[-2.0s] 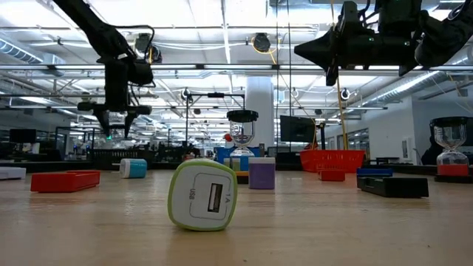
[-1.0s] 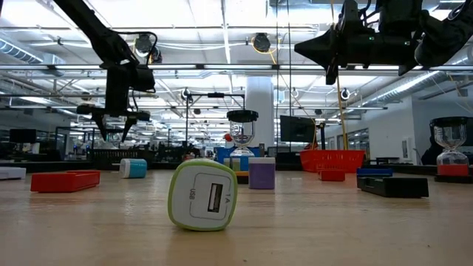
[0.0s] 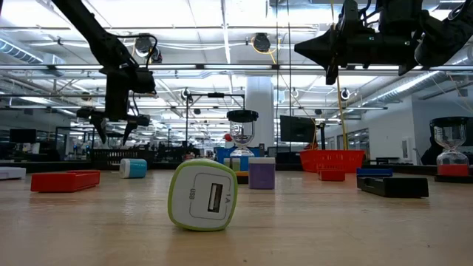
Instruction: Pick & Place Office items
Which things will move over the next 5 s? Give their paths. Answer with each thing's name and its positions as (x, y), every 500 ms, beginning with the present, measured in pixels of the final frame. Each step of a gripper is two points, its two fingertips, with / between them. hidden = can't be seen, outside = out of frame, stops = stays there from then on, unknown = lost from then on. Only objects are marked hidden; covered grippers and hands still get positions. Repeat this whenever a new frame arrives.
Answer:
robot's left gripper: (105, 143)/(123, 145) (109, 139)/(127, 141) (111, 128)/(129, 129) (130, 95)/(132, 95) (158, 82)/(158, 82) (153, 88)/(152, 87) (157, 64)/(156, 63) (158, 77)/(158, 76) (159, 82)/(159, 81) stops
robot's right gripper: (294, 46)/(294, 46) (294, 46)/(294, 46) (294, 46)/(294, 47) (294, 47)/(294, 48) (293, 47)/(293, 48) (295, 34)/(295, 34) (296, 70)/(296, 71) (310, 88)/(311, 88) (351, 71)/(351, 71) (442, 66)/(441, 68) outside

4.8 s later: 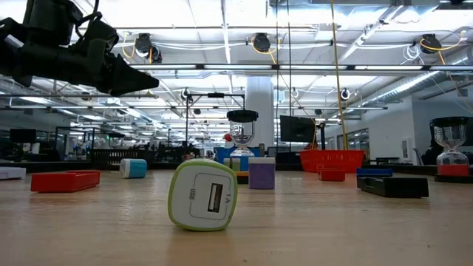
robot's right gripper: outside outside outside outside outside outside outside (372, 106)/(374, 107) (319, 139)/(326, 138) (324, 156)/(330, 154) (321, 159)/(328, 158)

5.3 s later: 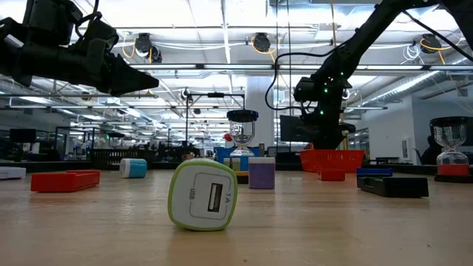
robot's left gripper: (159, 82)/(159, 81) (159, 82)/(159, 81) (159, 82)/(159, 81) (159, 82)/(159, 81) (159, 82)/(159, 81) (160, 78)/(160, 77) (160, 76)/(160, 74) (164, 83)/(164, 83) (177, 102)/(177, 101) (164, 120)/(165, 119) (153, 121)/(158, 118)
robot's right gripper: (319, 160)/(326, 159) (317, 160)/(326, 159) (313, 142)/(319, 141) (283, 90)/(284, 90) (285, 47)/(285, 48) (284, 42)/(284, 42) stops

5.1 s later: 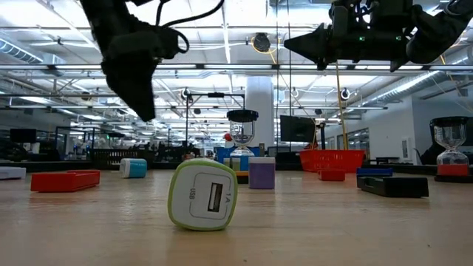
white stapler: (9, 173) (9, 173) (9, 173) (8, 173) (6, 173) (2, 174) (2, 174) (11, 172) (120, 128) (185, 150) hidden
robot's left gripper: (147, 121)/(151, 119) (53, 128)/(52, 130) (1, 146)/(16, 148) outside/(13, 169) (3, 171)/(11, 177) (30, 144)/(29, 146) outside outside (132, 121)/(137, 122) (198, 148)/(204, 146) (220, 158)/(225, 159)

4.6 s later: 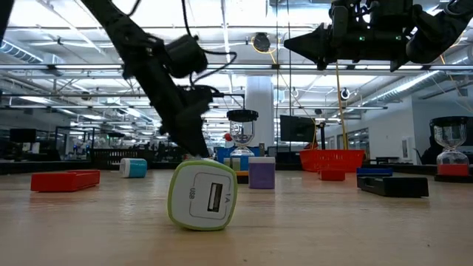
white stapler: (195, 158) hidden hidden hidden hidden hidden hidden hidden hidden hidden (218, 159)
robot's left gripper: (202, 157)/(207, 157) (218, 157)/(225, 158) (206, 150)/(208, 151) (180, 117)/(180, 117) (162, 117)/(162, 116) stops
robot's right gripper: (284, 42)/(284, 42) (284, 42)/(284, 42) (284, 42)/(284, 43) (285, 36)/(285, 36) (287, 26)/(287, 26) (229, 115)/(229, 115) (212, 146)/(216, 144) (203, 148)/(209, 148) (202, 165)/(207, 162) (210, 171)/(215, 167) (211, 172)/(214, 170)

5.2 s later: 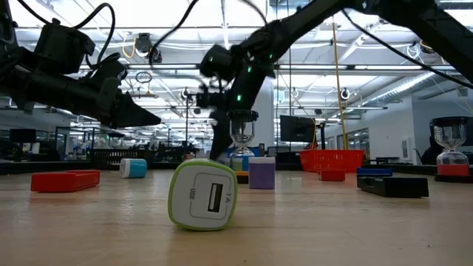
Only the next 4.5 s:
white stapler: (218, 159) (239, 109) hidden hidden hidden (272, 152) (266, 152) (262, 151) stops
robot's left gripper: (161, 121)/(161, 120) (161, 120)/(161, 119) (161, 120)/(161, 119) (161, 120)/(161, 119) (161, 120)/(161, 120) (160, 124)/(160, 123) (160, 124)/(160, 123) (159, 128)/(159, 127) (167, 121)/(167, 120) (174, 126)/(175, 126)
robot's right gripper: (210, 156)/(214, 154) (234, 110)/(241, 111) (237, 143)/(246, 145) (237, 152)/(246, 154) (235, 142)/(246, 144) (273, 145)/(273, 145) (262, 152)/(262, 152) (269, 119)/(269, 119) (295, 87)/(295, 87) (316, 63)/(316, 63)

